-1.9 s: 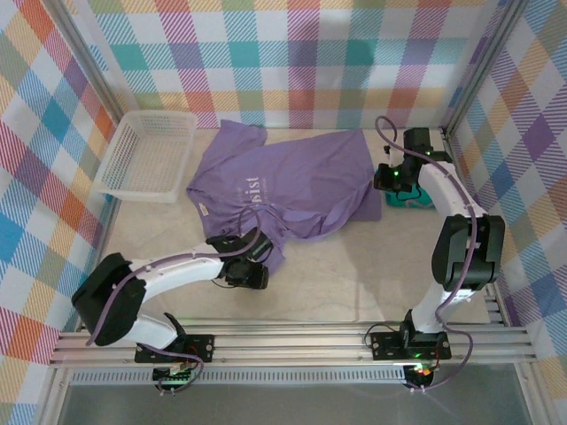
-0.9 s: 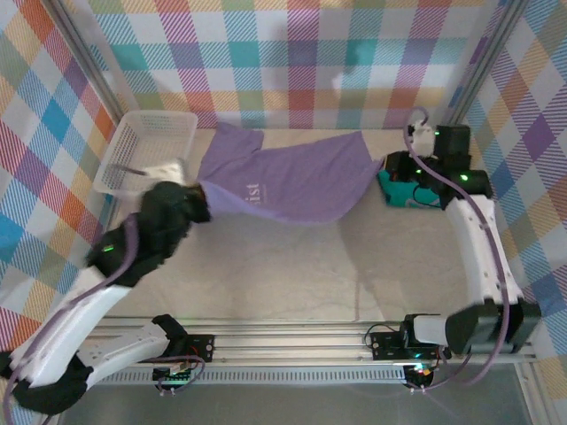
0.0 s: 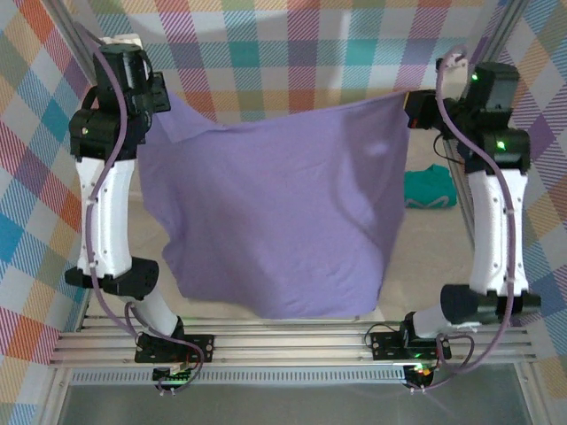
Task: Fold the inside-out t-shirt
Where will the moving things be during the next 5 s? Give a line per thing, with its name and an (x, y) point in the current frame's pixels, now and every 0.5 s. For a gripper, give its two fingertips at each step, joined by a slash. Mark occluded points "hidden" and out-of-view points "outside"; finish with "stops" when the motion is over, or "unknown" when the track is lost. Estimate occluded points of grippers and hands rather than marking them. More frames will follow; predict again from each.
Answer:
purple t-shirt: (276, 205) (252, 149) (226, 194) (266, 208) (278, 213) (274, 214) (273, 214) (272, 214) stops
robot's left gripper: (138, 81)/(139, 81) (85, 95)/(85, 95) (1, 111)/(1, 111) (158, 60)/(158, 60) (206, 116)/(226, 114) (207, 147)/(229, 139) (222, 221)/(243, 212) (225, 227)/(246, 220) (215, 268)/(237, 260) (218, 237)/(239, 229) (200, 301)/(215, 294)
robot's right gripper: (410, 97)/(410, 97) (433, 98)/(434, 98) (474, 118)/(475, 118) (409, 88)/(410, 88) (358, 122)/(367, 122) (360, 171)/(376, 174) (379, 258)/(396, 266) (385, 261)/(389, 263) (379, 233)/(380, 234) (378, 234)/(378, 234) (372, 231)/(373, 231)

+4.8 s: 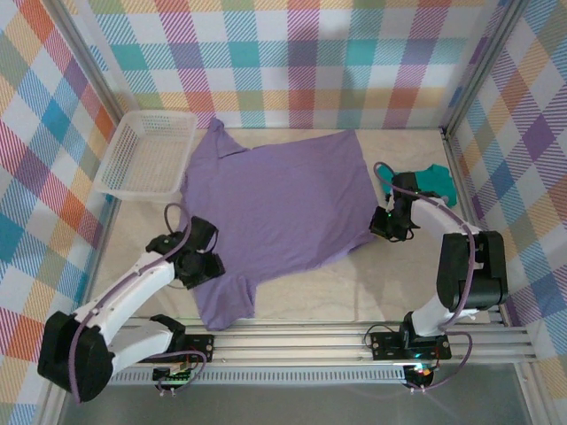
purple t-shirt: (268, 212) (269, 212) (270, 212) (270, 212) (275, 198) (276, 190) (274, 189) (274, 188) (274, 188) (281, 193) (287, 197)
robot's left gripper: (201, 279)/(218, 272) (196, 320)/(212, 312) (208, 316)/(213, 313) (209, 301)/(209, 301) (194, 246)/(194, 246) (191, 222)/(191, 222) (190, 213)/(190, 213) (190, 201)/(194, 197) (193, 226)/(206, 212) (199, 243)/(212, 230) (201, 240)/(211, 227)
robot's right gripper: (375, 232)/(375, 232) (370, 229)/(371, 229) (370, 231)/(371, 231) (375, 238)/(376, 238) (376, 219)/(377, 219) (373, 206)/(375, 207) (371, 196)/(373, 196) (362, 184)/(373, 188) (340, 202)/(353, 205) (362, 220)/(370, 222) (282, 227)/(293, 219)

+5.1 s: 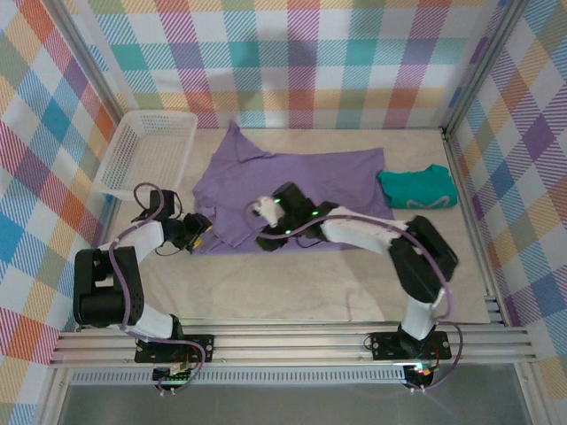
purple t-shirt: (289, 198) (290, 199) (290, 199) (290, 199) (289, 199) (289, 199) (289, 199) (289, 199) (289, 201) (287, 226) (286, 232)
robot's left gripper: (200, 238)/(209, 227) (200, 240)/(207, 230) (200, 240)/(207, 231) (198, 240)/(208, 227) (211, 219)/(222, 207) (219, 214)/(227, 207) (224, 207)/(224, 207) (202, 192)/(210, 182) (215, 235)/(226, 225) (200, 272)/(213, 260) (202, 204)/(216, 193)
robot's right gripper: (260, 239)/(269, 228) (232, 250)/(236, 236) (236, 238)/(236, 237) (271, 183)/(278, 182) (279, 200)/(288, 198) (283, 206)/(291, 205) (286, 209)/(294, 207) (318, 214)/(329, 213) (363, 224)/(373, 226) (369, 254)/(381, 259) (360, 173)/(373, 176)

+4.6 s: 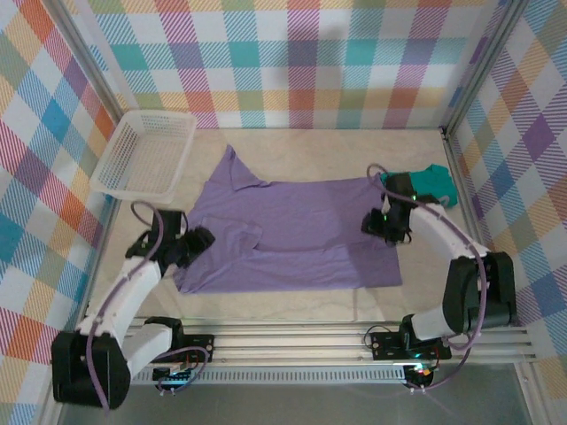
purple t-shirt: (286, 232) (286, 232) (286, 232) (286, 230) (286, 230) (286, 230) (286, 230) (286, 230) (287, 230) (287, 237) (288, 245)
robot's left gripper: (197, 253)/(210, 240) (204, 206)/(218, 195) (206, 208)/(220, 197) (207, 203)/(221, 193) (218, 169)/(231, 162) (223, 155)/(236, 149) (227, 149)/(232, 147) (230, 147)/(230, 147) (219, 144)/(219, 144) (197, 173)/(197, 173) (194, 196)/(194, 196)
robot's right gripper: (366, 230)/(379, 235) (362, 174)/(374, 177) (367, 178)/(380, 179) (369, 175)/(372, 175) (368, 175)/(368, 175) (366, 175)/(367, 175) (365, 176)/(366, 176) (366, 175)/(367, 175) (369, 168)/(369, 168) (378, 182)/(379, 182) (384, 199)/(384, 199)

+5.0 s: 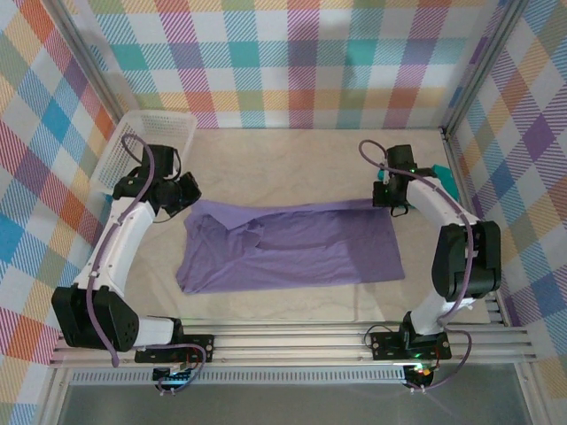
robot's left gripper: (194, 196)/(194, 196) (195, 225)/(195, 225) (200, 233)/(200, 233) (204, 231)/(204, 231) (203, 230)/(203, 230) (200, 231)/(200, 230) (201, 236)/(201, 236) (197, 260)/(204, 254) (182, 247)/(204, 230) (184, 245)/(210, 230) (194, 246)/(218, 235)
robot's right gripper: (384, 199)/(384, 199) (381, 227)/(382, 227) (310, 226)/(326, 218) (222, 258)/(241, 232) (222, 246)/(242, 223) (234, 234)/(250, 218) (244, 246)/(248, 241) (250, 275)/(255, 264) (243, 258)/(250, 249) (244, 264)/(251, 259) (245, 256)/(252, 251)

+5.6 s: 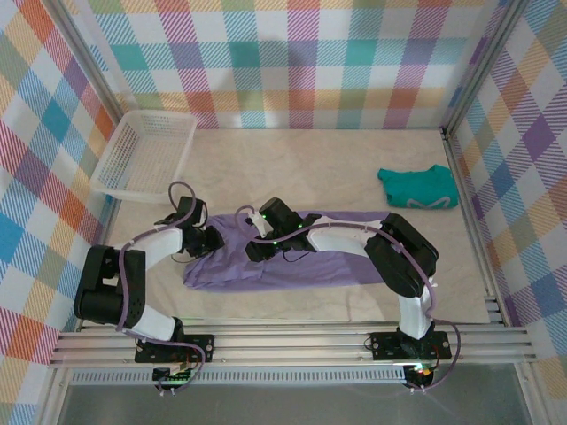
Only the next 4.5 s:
purple t-shirt: (293, 251) (293, 251) (239, 240) (195, 234) (220, 240) (229, 242) stops
robot's left gripper: (214, 247)/(220, 244) (213, 246)/(214, 245) (161, 213)/(162, 213) (136, 200)/(136, 200) (229, 219)/(236, 220) (228, 222)/(252, 218) (206, 232)/(230, 221) (221, 228)/(223, 227) (265, 262)/(273, 261) (246, 239)/(260, 235)
robot's right gripper: (248, 254)/(256, 248) (264, 244)/(272, 239) (297, 224)/(307, 222) (291, 230)/(300, 229) (308, 223)/(318, 222) (301, 229)/(313, 228) (275, 225)/(285, 225) (278, 230)/(288, 230) (301, 222)/(313, 223) (277, 212)/(288, 212)

